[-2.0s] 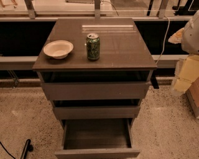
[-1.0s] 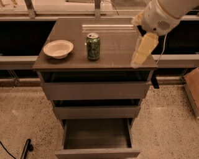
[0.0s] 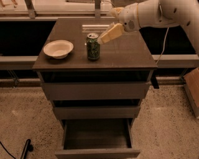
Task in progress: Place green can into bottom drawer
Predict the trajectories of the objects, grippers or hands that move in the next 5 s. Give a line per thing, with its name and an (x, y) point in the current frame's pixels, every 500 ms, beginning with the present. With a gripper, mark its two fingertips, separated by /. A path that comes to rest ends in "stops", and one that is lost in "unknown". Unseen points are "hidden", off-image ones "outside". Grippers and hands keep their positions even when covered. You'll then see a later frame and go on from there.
green can: (93, 47) (93, 47) (93, 47) (93, 47) (93, 47) (98, 46) (113, 45) (129, 61) (145, 77) (154, 94) (150, 110)
gripper: (99, 42)/(110, 11) (95, 44)/(107, 16) (91, 47)/(104, 21) (87, 49)/(99, 28) (84, 45)/(90, 33) (90, 43)/(94, 32) (108, 43)/(109, 31) (124, 61)/(124, 48) (139, 78)/(139, 65) (149, 96)/(148, 82) (145, 112)/(146, 99)

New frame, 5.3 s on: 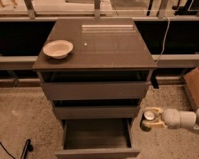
green can: (147, 121) (144, 124) (143, 125) (137, 128) (130, 132) (127, 135) (123, 133) (117, 130) (114, 131) (113, 134) (112, 135)
gripper: (143, 123)/(145, 110) (140, 125)/(141, 113) (139, 125)/(140, 114) (132, 130)/(134, 119) (126, 134)/(127, 124) (123, 136)/(124, 126) (119, 134)/(120, 125) (113, 132)/(115, 122) (111, 133)/(112, 123) (109, 136)/(110, 127) (109, 140)/(110, 126)

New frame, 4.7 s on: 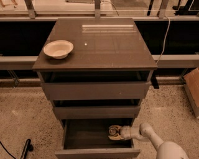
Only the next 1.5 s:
gripper: (109, 137)/(109, 128) (110, 141)/(110, 126) (110, 145)/(111, 124) (111, 148)/(111, 123)

